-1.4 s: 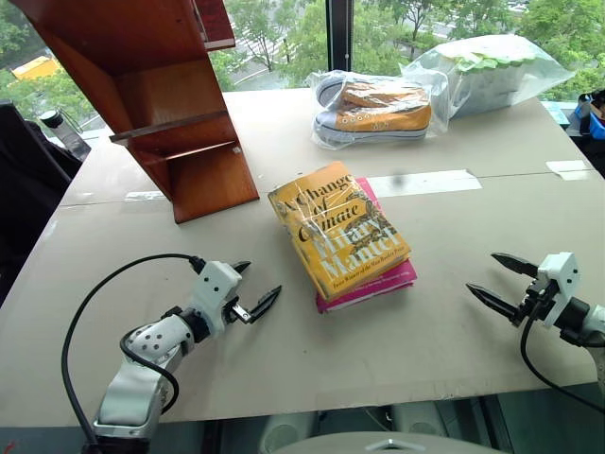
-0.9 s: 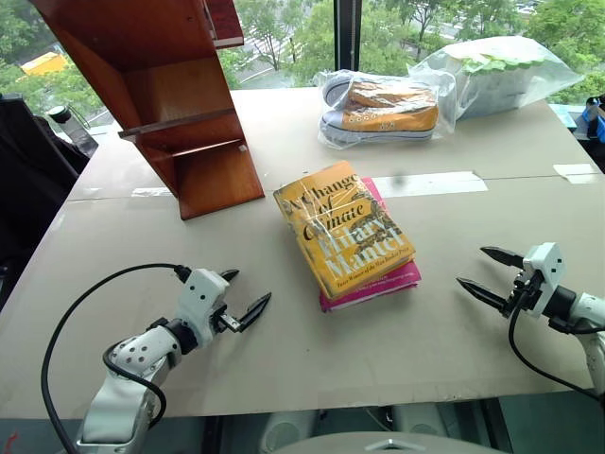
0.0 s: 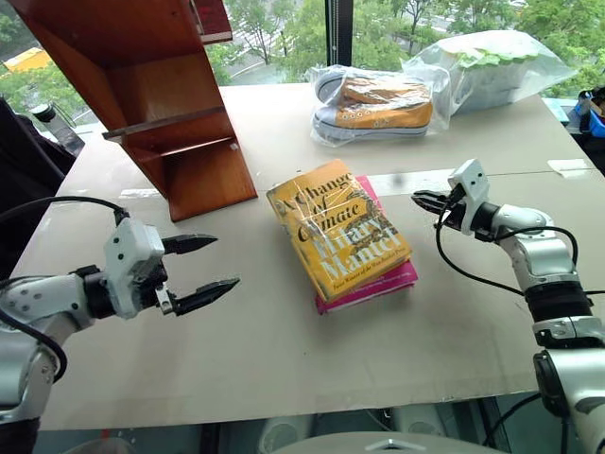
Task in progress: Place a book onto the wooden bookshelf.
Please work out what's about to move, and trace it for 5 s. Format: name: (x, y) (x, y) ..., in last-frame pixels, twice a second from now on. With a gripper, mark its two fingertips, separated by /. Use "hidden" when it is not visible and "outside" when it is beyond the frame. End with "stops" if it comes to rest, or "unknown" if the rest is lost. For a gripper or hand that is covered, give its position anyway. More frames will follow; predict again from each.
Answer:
yellow paperback book: (339, 230) (321, 236) (314, 239) (317, 237) (325, 236) (338, 152) (273, 56) (184, 73) (145, 88) (147, 97) (152, 102)
left gripper: (218, 238)/(240, 279) (216, 235)/(234, 279) (218, 249)/(242, 274) (271, 268)/(283, 261) (296, 267)/(301, 259) (296, 202)/(303, 200) (225, 75)/(233, 89) (145, 80)/(153, 99) (111, 94)/(118, 113) (96, 96)/(125, 133) (138, 128)/(189, 166)
right gripper: (414, 193)/(411, 197) (368, 208)/(366, 212) (386, 207)/(381, 218) (421, 228)/(412, 267) (429, 219)/(418, 268) (445, 180)/(428, 225) (448, 111)/(432, 155) (424, 98)/(407, 136) (418, 96)/(394, 131) (418, 98)/(393, 133) (430, 125)/(404, 156)

